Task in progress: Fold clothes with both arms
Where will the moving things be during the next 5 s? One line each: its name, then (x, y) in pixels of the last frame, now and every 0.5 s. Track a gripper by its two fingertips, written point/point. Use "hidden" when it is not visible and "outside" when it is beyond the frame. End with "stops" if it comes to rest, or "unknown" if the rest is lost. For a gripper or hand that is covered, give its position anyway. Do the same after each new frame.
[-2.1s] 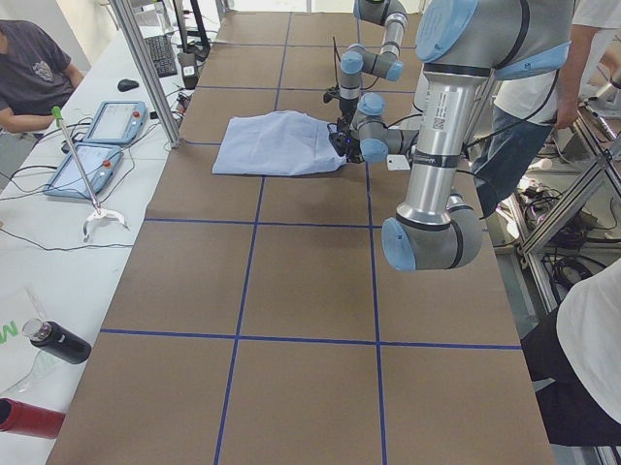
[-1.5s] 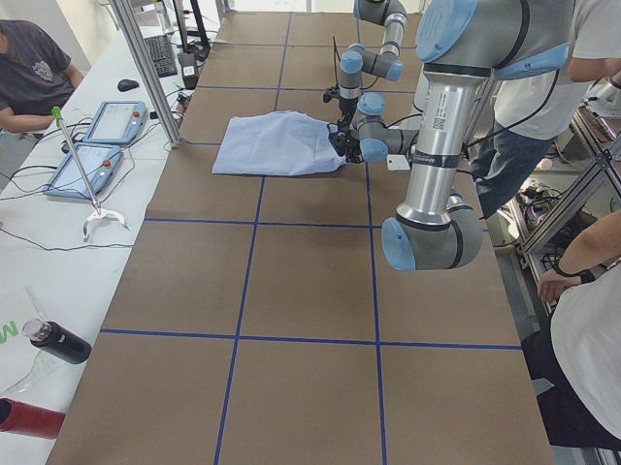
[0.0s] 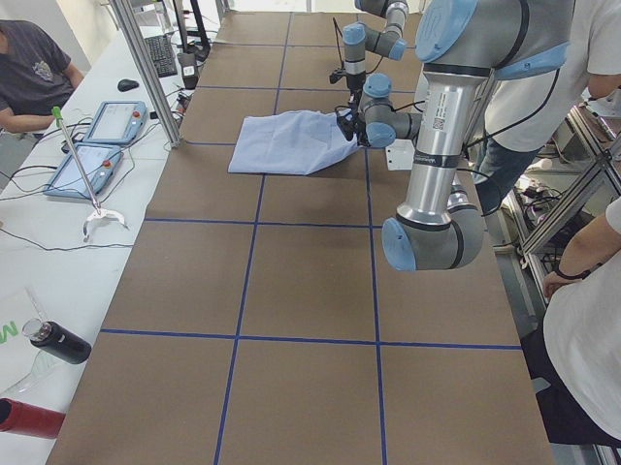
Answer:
light blue shirt: (291, 143) (306, 140) (308, 139) (301, 141) (295, 142) stops
robot's left gripper: (361, 142)/(361, 141) (377, 127)/(377, 126) (366, 114)/(366, 113) (322, 116)/(322, 115) (295, 133)/(295, 133) (286, 140)/(286, 139) (281, 144)/(281, 144) (274, 147)/(272, 141) (270, 158)/(264, 137) (256, 171)/(250, 149) (224, 198)/(227, 174)
robot's right gripper: (362, 115)/(363, 115) (373, 101)/(373, 101) (353, 93)/(354, 92) (317, 92)/(318, 91) (291, 104)/(292, 103) (284, 110)/(285, 109) (281, 113)/(282, 112) (272, 113)/(281, 108) (266, 108)/(279, 102) (255, 85)/(266, 80) (255, 51)/(258, 41)

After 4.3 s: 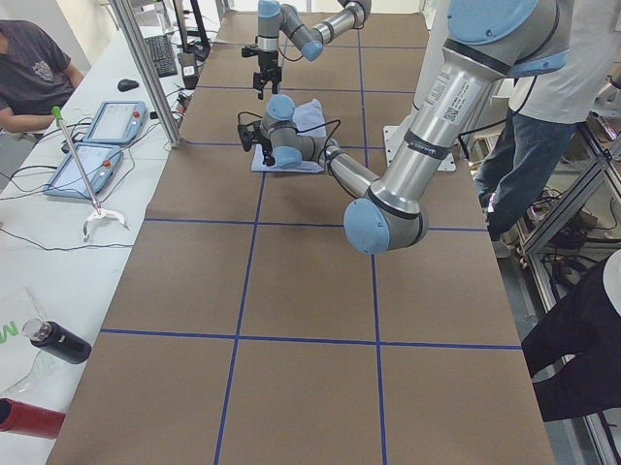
robot's left gripper: (264, 163)/(257, 142) (240, 182)/(238, 158) (209, 220)/(216, 195) (216, 278)/(230, 250) (236, 300)/(249, 271) (258, 330)/(267, 298) (264, 335)/(271, 304) (275, 332)/(283, 301) stops
robot's right gripper: (261, 99)/(274, 94) (253, 68)/(261, 59) (262, 35)/(261, 24) (282, 16)/(278, 7) (293, 10)/(289, 2) (297, 10)/(293, 2) (299, 9)/outside (303, 10)/(301, 2) (307, 10)/(306, 3) (316, 8)/(317, 1) (317, 7)/(320, 0)

